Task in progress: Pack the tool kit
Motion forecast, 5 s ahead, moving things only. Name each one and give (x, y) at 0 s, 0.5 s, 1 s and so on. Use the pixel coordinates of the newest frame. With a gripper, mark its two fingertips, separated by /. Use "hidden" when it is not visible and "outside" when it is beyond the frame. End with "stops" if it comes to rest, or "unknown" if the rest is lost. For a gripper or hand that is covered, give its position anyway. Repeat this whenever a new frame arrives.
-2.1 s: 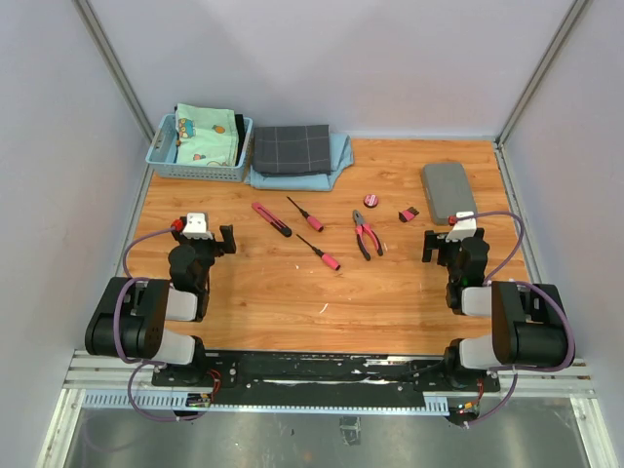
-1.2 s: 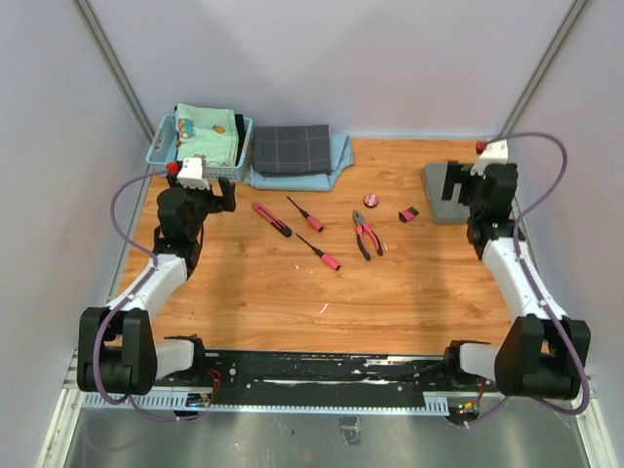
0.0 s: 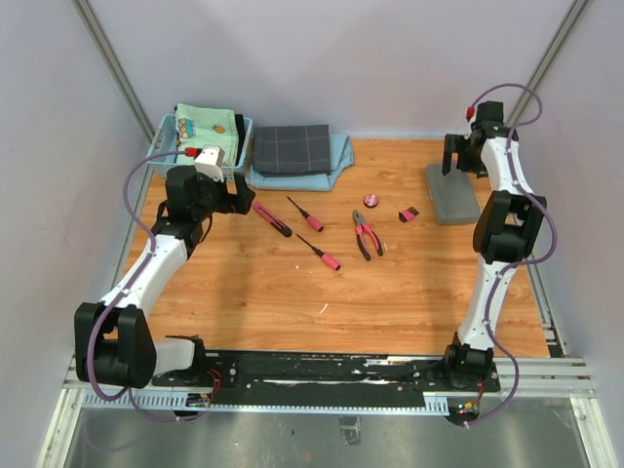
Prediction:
grey plastic tool case: (452, 193) (453, 196) (455, 207) (451, 232) (445, 249) (444, 252) (444, 252) (444, 252) (444, 252) (443, 252) (436, 246)
robot's left gripper: (224, 187)/(254, 192) (230, 191)/(259, 197) (235, 194)/(263, 200) (260, 191)/(286, 203) (278, 198)/(302, 210) (294, 202)/(316, 215) (357, 206)/(376, 215) (395, 217)/(411, 222) (397, 230)/(413, 231) (400, 233)/(416, 233) (400, 235)/(415, 231)
robot's right gripper: (446, 174)/(477, 176) (445, 160)/(472, 168) (439, 167)/(465, 175) (430, 202)/(458, 208) (404, 212)/(434, 215) (407, 203)/(439, 205) (459, 229)/(493, 242) (453, 258)/(482, 276) (454, 255)/(480, 274) (458, 255)/(483, 274) (442, 249)/(466, 265)

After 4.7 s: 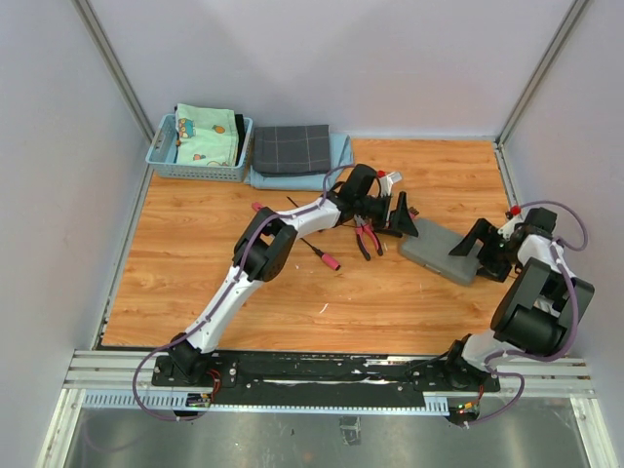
grey plastic tool case: (442, 252) (431, 241) (426, 238) (422, 235) (418, 228) (417, 204) (397, 196) (372, 191) (350, 187) (351, 185) (352, 183)
robot's left gripper: (402, 237)/(418, 235) (397, 232)/(411, 225) (402, 247)/(411, 238) (403, 258)/(409, 251) (406, 251)/(411, 245) (402, 228)/(406, 222) (386, 203)/(393, 206) (361, 203)/(374, 202) (345, 208)/(358, 197) (342, 213)/(353, 198) (344, 215)/(354, 199)
robot's right gripper: (451, 253)/(475, 271) (436, 247)/(460, 261) (426, 243)/(448, 256) (425, 243)/(447, 255) (427, 236)/(451, 247) (429, 216)/(451, 222) (433, 211)/(456, 218) (418, 214)/(454, 206) (384, 219)/(416, 198) (352, 226)/(376, 198) (341, 227)/(362, 198)

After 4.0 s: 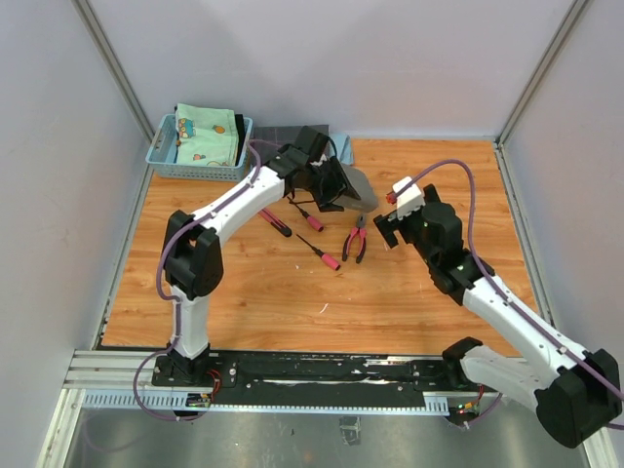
grey plastic tool case: (350, 187) (351, 185) (352, 183) (354, 180) (355, 178) (356, 176) (357, 174) (356, 173) (352, 174) (352, 171) (349, 177)
robot's left gripper: (345, 208)/(358, 197) (342, 212)/(353, 198) (343, 215)/(354, 199) (342, 212)/(352, 195) (340, 184)/(359, 159) (324, 177)/(339, 173) (326, 164)/(336, 178) (333, 169)/(335, 182) (338, 169)/(337, 173) (343, 164)/(344, 167) (337, 171)/(340, 176)
robot's right gripper: (386, 219)/(419, 199) (352, 227)/(377, 199) (341, 229)/(361, 199) (346, 208)/(356, 194) (363, 200)/(376, 187) (377, 189)/(392, 179) (361, 190)/(371, 181) (352, 190)/(356, 181) (349, 195)/(352, 187) (354, 202)/(369, 184) (374, 196)/(398, 180)

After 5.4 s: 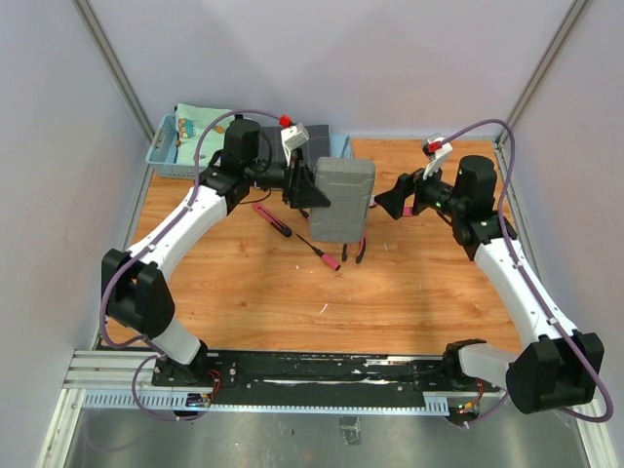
grey plastic tool case: (342, 200) (342, 201) (342, 202) (342, 204) (341, 205) (341, 206) (341, 207) (341, 209) stops
robot's left gripper: (327, 192)/(330, 202) (329, 193)/(332, 203) (332, 195)/(332, 204) (332, 196)/(331, 206) (331, 201)/(329, 210) (331, 205)/(327, 213) (331, 204)/(327, 212) (329, 210)/(324, 217) (324, 215)/(317, 224) (329, 191)/(332, 201) (327, 201)/(329, 211)
robot's right gripper: (376, 197)/(399, 182) (370, 209)/(388, 191) (367, 216)/(380, 198) (367, 217)/(373, 203) (370, 214)/(374, 204) (372, 216)/(376, 201) (373, 214)/(375, 206) (379, 206)/(382, 200) (383, 206)/(393, 190) (376, 210)/(395, 197) (377, 203)/(400, 193)

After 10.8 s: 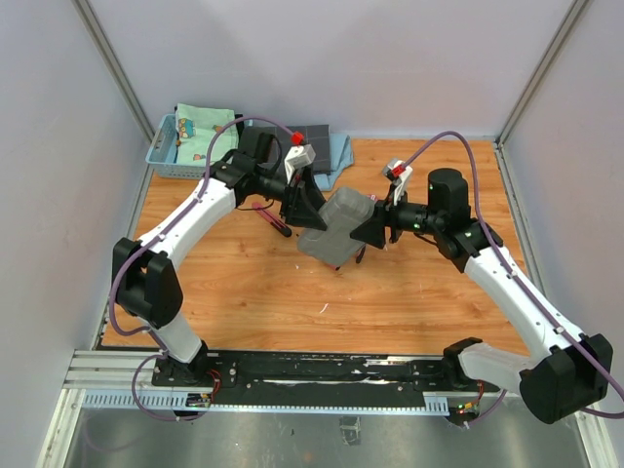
grey plastic tool case: (337, 227) (339, 224) (341, 220) (342, 217) (344, 213) (345, 210) (347, 206) (349, 202) (350, 199) (352, 195) (354, 192)
robot's left gripper: (332, 215)/(328, 227) (338, 218)/(335, 231) (347, 209)/(342, 223) (352, 187)/(345, 203) (355, 185)/(350, 199) (358, 188)/(356, 197) (359, 184)/(359, 194) (356, 177)/(362, 189) (353, 172)/(361, 182) (356, 182)/(360, 193) (356, 180)/(359, 191)
robot's right gripper: (350, 232)/(359, 220) (346, 220)/(353, 207) (345, 210)/(353, 198) (348, 203)/(356, 191) (354, 187)/(364, 174) (354, 179)/(362, 168) (356, 172)/(371, 157) (373, 165)/(402, 149) (389, 187)/(418, 177) (387, 193)/(412, 182) (388, 198)/(411, 186)

